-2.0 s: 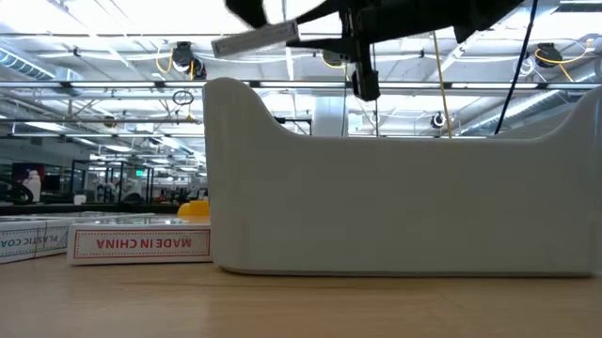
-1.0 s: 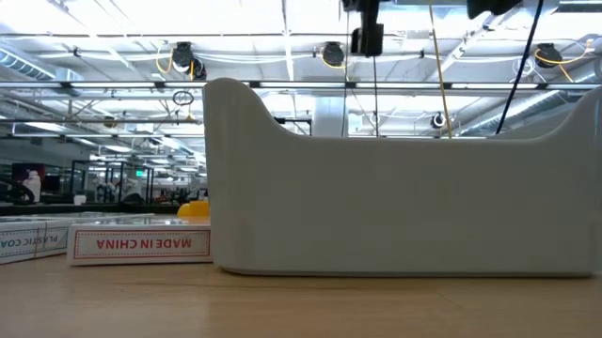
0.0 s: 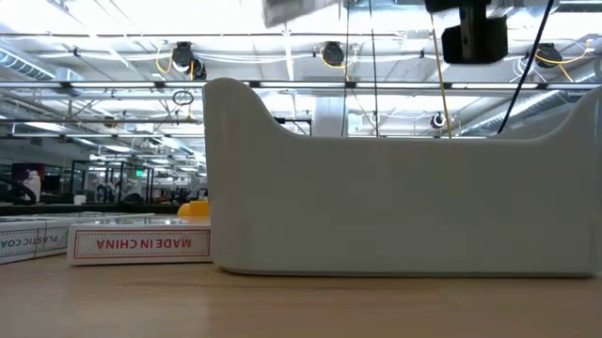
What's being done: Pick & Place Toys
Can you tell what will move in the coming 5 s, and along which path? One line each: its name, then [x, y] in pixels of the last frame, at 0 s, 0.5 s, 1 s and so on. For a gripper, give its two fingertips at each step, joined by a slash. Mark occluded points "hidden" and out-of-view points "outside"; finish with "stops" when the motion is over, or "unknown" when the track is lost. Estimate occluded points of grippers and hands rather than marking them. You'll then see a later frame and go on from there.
black-and-white playing card box: [301, 2] [356, 81] [382, 88] [389, 48] [403, 84] [413, 123] [415, 137] [416, 146] [410, 153] [410, 153] [404, 166]
robot's right gripper: outside [371, 63]/[378, 79] [406, 87]/[412, 101] [406, 19]/[405, 32] [404, 55]/[400, 65] [411, 86]/[404, 94] [416, 108]/[409, 116] [412, 113]/[405, 120] [408, 118]/[401, 124] stops

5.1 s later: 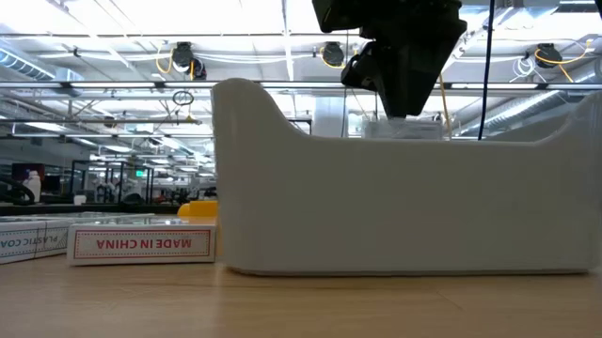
robot's left gripper: outside outside outside [172, 35]/outside [163, 71]/[165, 4] [170, 65]/outside [170, 65]/outside [177, 68]/[180, 3] [180, 70]/[184, 7] [180, 70]/[184, 7] [185, 73]/[192, 13]
robot's right gripper: [411, 117]/[398, 126] [403, 117]/[390, 128] [362, 72]/[357, 87] [360, 51]/[360, 58] [423, 68]/[425, 73] [463, 135]/[481, 146] [477, 191]/[507, 205] [489, 210]/[515, 218] [492, 210]/[509, 217] [438, 163]/[448, 176] [386, 21]/[384, 45]

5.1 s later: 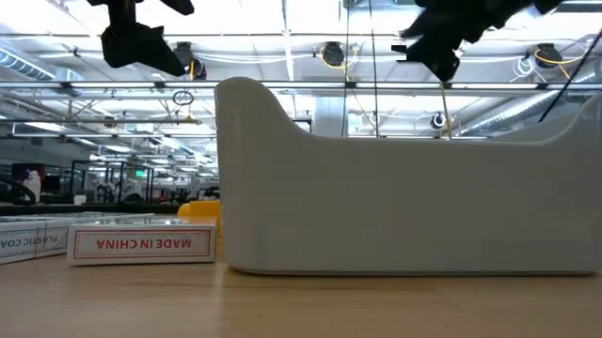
blue toy block: hidden hidden hidden hidden hidden hidden [472, 146] [383, 81] [343, 134] hidden hidden
robot's left gripper: [186, 72]/[193, 12] [194, 74]/[206, 16] [204, 75]/[223, 19] [212, 82]/[233, 31] [212, 83]/[232, 33] [211, 83]/[231, 33] [212, 83]/[231, 33] [214, 82]/[231, 32] [211, 77]/[224, 21] [220, 30]/outside outside
robot's right gripper: [395, 38]/[393, 59] [456, 104]/[432, 103] [537, 169]/[480, 168] [548, 217]/[482, 206] [558, 232]/[502, 224] [527, 226]/[499, 221] [484, 155]/[462, 154] [397, 90]/[384, 95] [359, 139]/[350, 143] [344, 169]/[336, 173] [337, 182]/[329, 185]

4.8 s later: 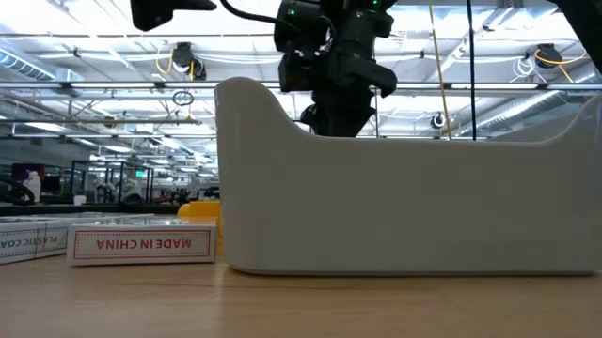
robot's left gripper: [218, 5]/outside outside outside outside [195, 51]/outside [99, 125]/[138, 75] [8, 156]/[96, 119] outside/[43, 97] outside outside/[30, 169] outside/[2, 207]
robot's right gripper: [329, 166]/[322, 169] [336, 194]/[329, 196] [342, 194]/[331, 197] [324, 123]/[316, 130] [279, 22]/[285, 46] outside/[311, 20] outside/[347, 10] outside/[410, 6] outside/[449, 30] stops

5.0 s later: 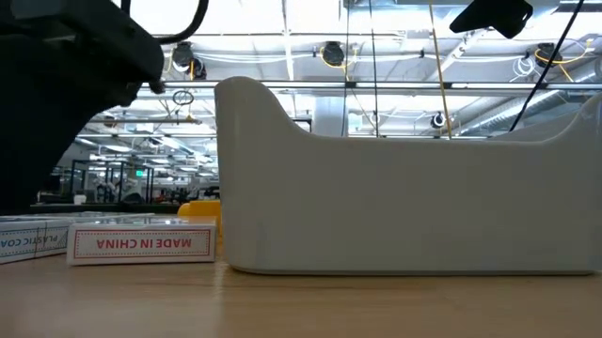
blue-patterned playing card box: [21, 238] [21, 238] [13, 242] [5, 245] [20, 223] [71, 114] [186, 31] [326, 5] [333, 4] [337, 4] [343, 2]
robot's left gripper: outside/[2, 207] outside/[15, 249] outside/[17, 243] outside outside [19, 121]/[108, 101] [216, 63]/[264, 21] [314, 20]/outside [323, 18]/outside [324, 18]/outside [325, 15]/outside
robot's right gripper: outside/[448, 31] [455, 0]/[448, 31] [449, 5]/[444, 35] [448, 6]/[443, 35] [448, 6]/[443, 35] outside/[433, 19] outside outside/[369, 0] outside/[344, 21] outside/[341, 13] outside

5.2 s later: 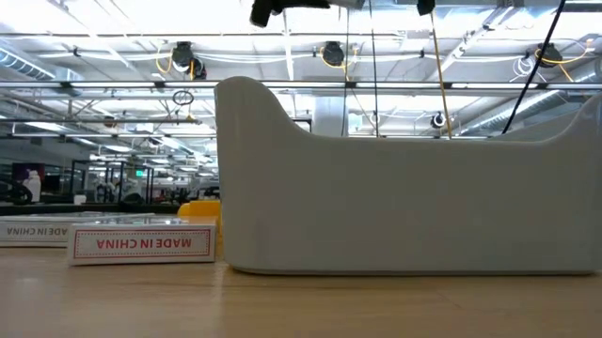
blue-patterned playing card box: [346, 0] hidden [386, 0] [368, 28] [329, 80] [335, 112] [336, 132] [353, 154] [349, 159] [346, 177] hidden
robot's left gripper: [330, 3]/outside outside outside outside outside outside outside outside outside outside outside
robot's right gripper: outside outside outside [367, 21]/[363, 36] [340, 67]/[336, 80] [341, 102]/[339, 117] [341, 132]/[340, 146] [350, 148]/[349, 170] [350, 120]/[348, 157] [349, 87]/[348, 118] [322, 30]/[328, 57]

